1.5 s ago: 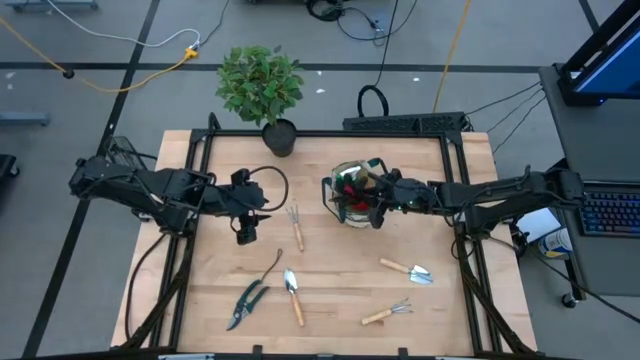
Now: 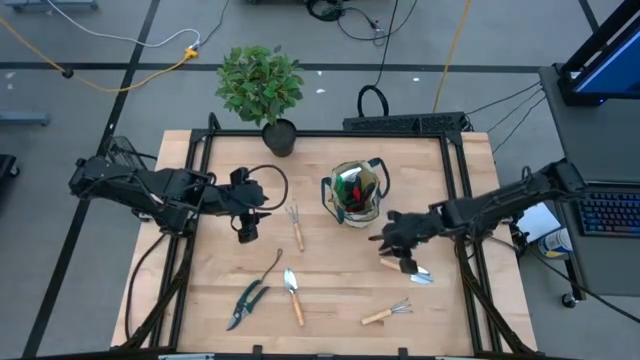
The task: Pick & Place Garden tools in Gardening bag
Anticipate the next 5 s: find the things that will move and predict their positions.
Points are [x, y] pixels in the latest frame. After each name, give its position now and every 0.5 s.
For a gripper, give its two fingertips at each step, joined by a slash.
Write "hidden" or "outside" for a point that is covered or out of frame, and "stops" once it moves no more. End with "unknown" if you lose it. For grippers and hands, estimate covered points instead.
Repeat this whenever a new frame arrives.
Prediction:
wide trowel with wooden handle: [406, 270] [406, 270] [406, 270] [399, 249] [390, 227] [377, 203] [367, 184] [367, 185] [367, 188] [365, 191] [362, 191]
robot's right gripper: [380, 255]/[379, 251] [391, 272]/[389, 261] [385, 268]/[384, 261] [373, 267]/[372, 263] [375, 208]/[375, 203] [353, 184]/[353, 179] [349, 188]/[348, 184] [347, 187]/[345, 179] [355, 194]/[352, 186] [361, 209]/[359, 206] [355, 203]/[355, 202]

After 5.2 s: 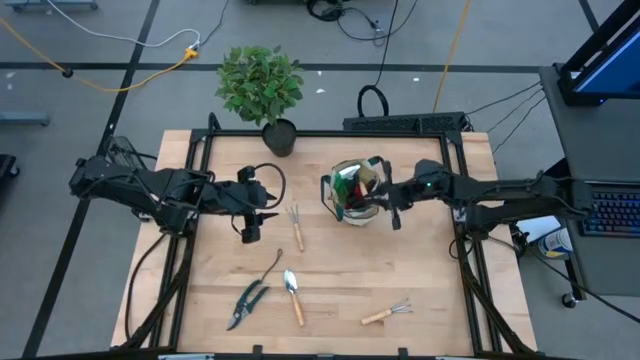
narrow trowel with wooden handle: [294, 297] [294, 297] [294, 297] [294, 297] [294, 297] [296, 294] [304, 279] [341, 227] [347, 196] [351, 186] [352, 185]
robot's left gripper: [277, 198]/[279, 213] [279, 207]/[280, 221] [297, 257]/[291, 270] [307, 298]/[298, 310] [304, 299]/[296, 310] [303, 301]/[300, 305] [319, 285]/[317, 289] [351, 227]/[350, 232] [358, 194]/[357, 200] [358, 187]/[357, 193] [358, 183]/[358, 188]
robot's right gripper: [360, 199]/[359, 197] [362, 221]/[360, 214] [363, 236]/[360, 227] [363, 235]/[360, 228] [364, 240]/[361, 233] [364, 240]/[361, 233] [365, 239]/[362, 233] [371, 230]/[369, 223] [362, 207]/[362, 200] [357, 200]/[359, 188] [358, 192]/[361, 180]

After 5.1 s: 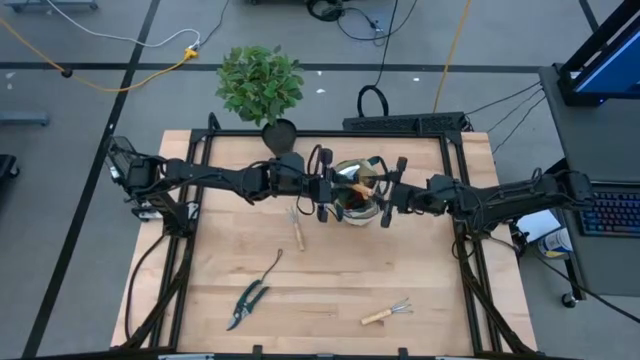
wide trowel with wooden handle: [362, 189] [362, 189] [362, 189] [362, 188] [362, 188] [363, 186] [365, 185] [366, 181] stops
narrow trowel with wooden handle: [352, 185] [353, 185] [354, 186] [356, 186] [357, 187] [358, 186] [360, 185] [362, 180] [363, 174] [365, 171] [367, 169]
canvas gardening bag with green handles: [355, 191] [355, 191] [355, 191] [356, 191] [356, 191] [357, 187] [357, 183] stops
robot's left gripper: [358, 184]/[357, 189] [360, 181]/[359, 187] [363, 184]/[363, 190] [361, 186]/[361, 193] [355, 178]/[355, 191] [349, 205]/[347, 216] [349, 209]/[347, 220] [348, 210]/[346, 220] [348, 210]/[346, 221] [347, 212]/[345, 222] [316, 212]/[313, 223]
robot's right gripper: [360, 188]/[363, 176] [361, 193]/[363, 181] [361, 189]/[362, 185] [360, 194]/[360, 189] [365, 192]/[365, 187] [369, 190]/[370, 186] [363, 187]/[363, 183] [363, 186]/[363, 178] [365, 185]/[365, 176] [367, 183]/[368, 178] [365, 228]/[364, 222]

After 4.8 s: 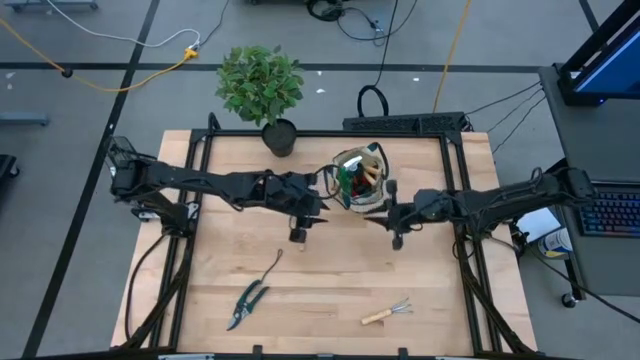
hand rake with wooden handle: [296, 228] [296, 228] [296, 228] [297, 228] [310, 228] [337, 219] [350, 202] [350, 194] stops
robot's left gripper: [330, 210]/[328, 221] [307, 222]/[303, 232] [303, 232]/[298, 240] [301, 236]/[297, 242] [315, 238]/[313, 241] [354, 221]/[353, 225] [368, 199]/[367, 204] [364, 192]/[363, 196] [359, 191]/[358, 195] [359, 197]/[357, 201] [360, 197]/[358, 201]
robot's right gripper: [363, 216]/[363, 213] [364, 239]/[362, 229] [363, 239]/[361, 229] [363, 239]/[361, 229] [363, 239]/[361, 229] [366, 231]/[365, 221] [368, 207]/[370, 198] [367, 198]/[368, 189] [366, 194]/[366, 188] [361, 188]/[361, 183] [362, 193]/[362, 182]

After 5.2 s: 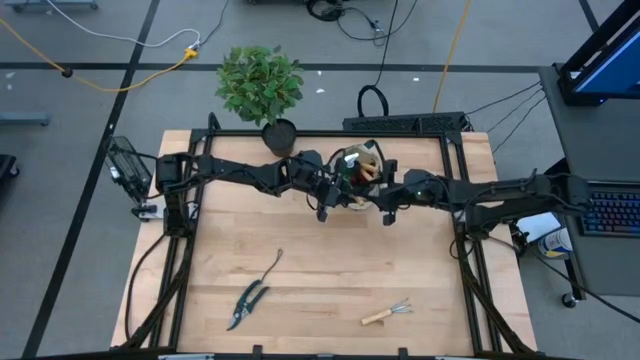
wide trowel with wooden handle: [364, 174] [364, 174] [364, 174] [364, 179] [364, 183] [364, 186] stops
narrow trowel with wooden handle: [364, 167] [364, 167] [364, 167] [364, 171] [364, 175] [363, 178] stops
canvas gardening bag with green handles: [356, 176] [356, 176] [356, 176] [356, 181] [355, 184] [355, 187] stops
robot's left gripper: [360, 197]/[358, 201] [359, 198]/[357, 201] [356, 190]/[355, 194] [355, 185]/[353, 189] [357, 192]/[354, 200] [357, 195]/[354, 207] [359, 203]/[356, 217] [356, 209]/[353, 219] [355, 206]/[354, 210] [359, 211]/[358, 215] [362, 209]/[361, 213]
robot's right gripper: [362, 193]/[362, 182] [363, 199]/[363, 188] [363, 193]/[362, 192] [361, 203]/[361, 203] [361, 202]/[361, 202] [364, 204]/[364, 204] [362, 211]/[362, 211] stops

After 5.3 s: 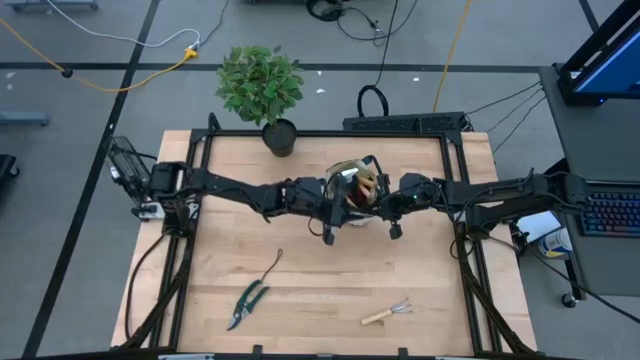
hand rake with wooden handle: [387, 313] [387, 313] [387, 313] [387, 313] [387, 313] [387, 313] [387, 313] [387, 313] [386, 311] [383, 306] [376, 289]
robot's left gripper: [365, 213]/[364, 217] [363, 209]/[362, 212] [356, 207]/[356, 211] [358, 202]/[358, 206] [337, 206]/[337, 209] [339, 215]/[337, 222] [339, 214]/[337, 226] [339, 210]/[338, 222] stops
robot's right gripper: [361, 210]/[361, 210] [361, 210]/[361, 210] [361, 210]/[361, 210] [361, 211]/[361, 211] [361, 215]/[361, 214] [357, 224]/[354, 213] [372, 285]/[365, 274] [383, 320]/[375, 309] [380, 322]/[374, 311] [373, 309]/[371, 305] [365, 298]/[363, 295]

